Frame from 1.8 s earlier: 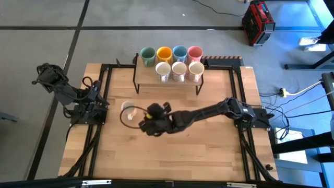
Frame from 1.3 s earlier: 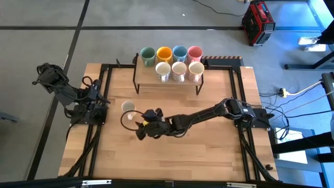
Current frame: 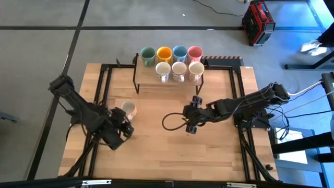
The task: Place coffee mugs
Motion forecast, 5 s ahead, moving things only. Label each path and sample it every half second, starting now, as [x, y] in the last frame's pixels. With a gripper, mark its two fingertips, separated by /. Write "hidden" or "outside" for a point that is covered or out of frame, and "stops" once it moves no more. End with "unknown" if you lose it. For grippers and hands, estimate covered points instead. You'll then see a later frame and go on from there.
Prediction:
white mug with orange pattern: [129, 110] [129, 110] [129, 110] [131, 109] [133, 108] [136, 107] [137, 102] [139, 98] [141, 92] [142, 84] [141, 77]
robot's left gripper: [127, 119]/[131, 123] [124, 117]/[130, 119] [127, 118]/[132, 118] [126, 115]/[131, 116] [128, 117]/[129, 117] [131, 113]/[132, 115] [132, 110]/[133, 111] [133, 105]/[134, 107] [139, 102]/[140, 104] [138, 92]/[139, 94] [137, 83]/[139, 84]
robot's right gripper: [182, 118]/[184, 110] [182, 121]/[183, 112] [182, 121]/[183, 112] [182, 120]/[183, 112] [181, 120]/[184, 112] [181, 116]/[184, 108] [180, 113]/[184, 105] [182, 109]/[186, 101] [183, 109]/[186, 101] [188, 106]/[191, 98] [188, 106]/[191, 98]

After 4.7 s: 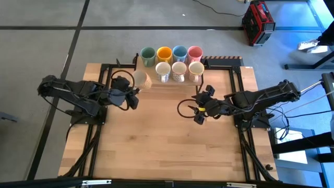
white mug with orange pattern: [141, 81] [140, 75] [142, 73] [144, 72] stops
robot's left gripper: [138, 89]/[139, 90] [138, 83]/[140, 84] [142, 81]/[144, 82] [144, 80]/[146, 81] [144, 79]/[146, 80] [143, 78]/[146, 80] [141, 79]/[145, 81] [142, 89]/[143, 92] [136, 100]/[136, 101] [127, 94]/[127, 94] [128, 99]/[128, 99]
robot's right gripper: [188, 106]/[191, 98] [188, 106]/[191, 98] [189, 106]/[192, 97] [189, 106]/[192, 97] [189, 106]/[192, 98] [189, 106]/[192, 98] [188, 108]/[192, 99] [187, 109]/[189, 101] [191, 104]/[191, 104] [205, 90]/[205, 90] [206, 103]/[206, 102]

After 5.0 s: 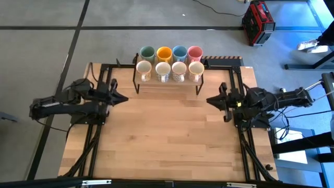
robot's left gripper: [128, 99]/[128, 99] [129, 103]/[129, 103] [128, 106]/[128, 106] [132, 104]/[132, 104] stops
robot's right gripper: [206, 103]/[206, 102] [208, 104]/[208, 103] [209, 107]/[209, 106] [211, 111]/[210, 110] stops

